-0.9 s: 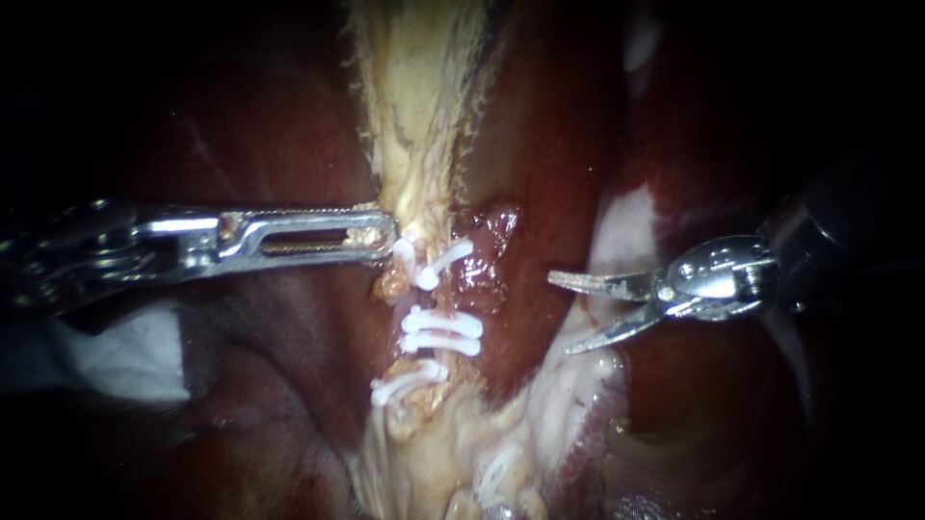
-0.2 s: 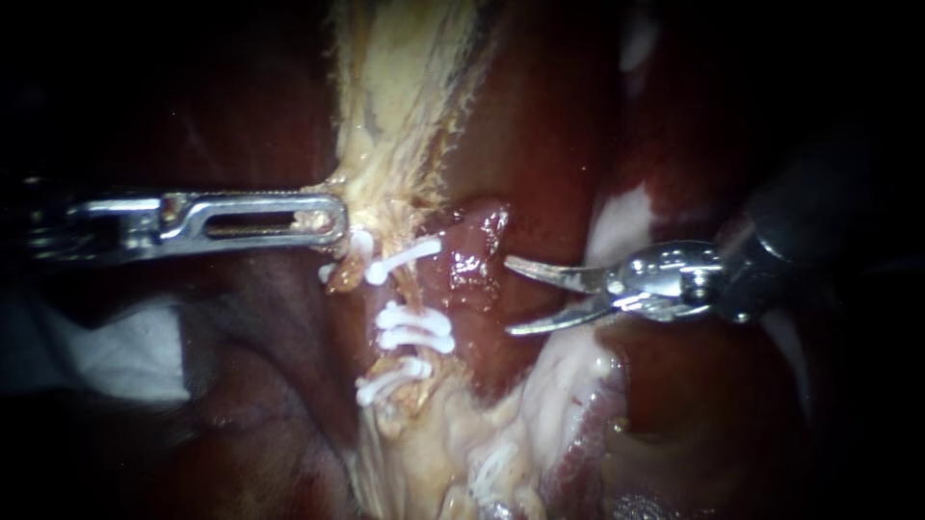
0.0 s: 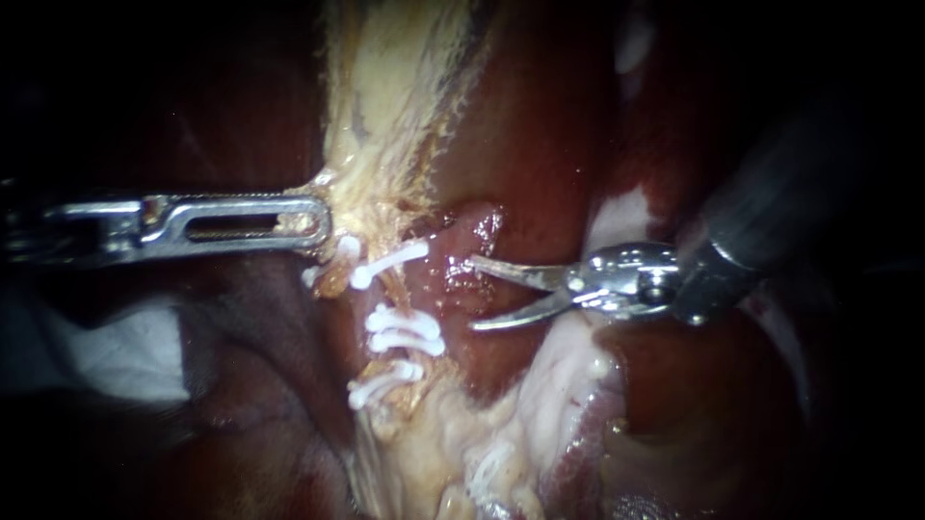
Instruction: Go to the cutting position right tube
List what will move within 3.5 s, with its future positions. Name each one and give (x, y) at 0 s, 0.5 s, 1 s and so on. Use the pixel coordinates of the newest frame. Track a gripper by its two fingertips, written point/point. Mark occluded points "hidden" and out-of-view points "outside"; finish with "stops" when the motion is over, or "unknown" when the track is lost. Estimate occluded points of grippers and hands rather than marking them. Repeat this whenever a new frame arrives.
right gripper: (470, 260)/(471, 326) (412, 282)/(416, 344) (393, 279)/(390, 337) (375, 289)/(380, 346) (354, 297)/(364, 356) (335, 302)/(345, 361) (328, 302)/(338, 356) (332, 303)/(341, 347)

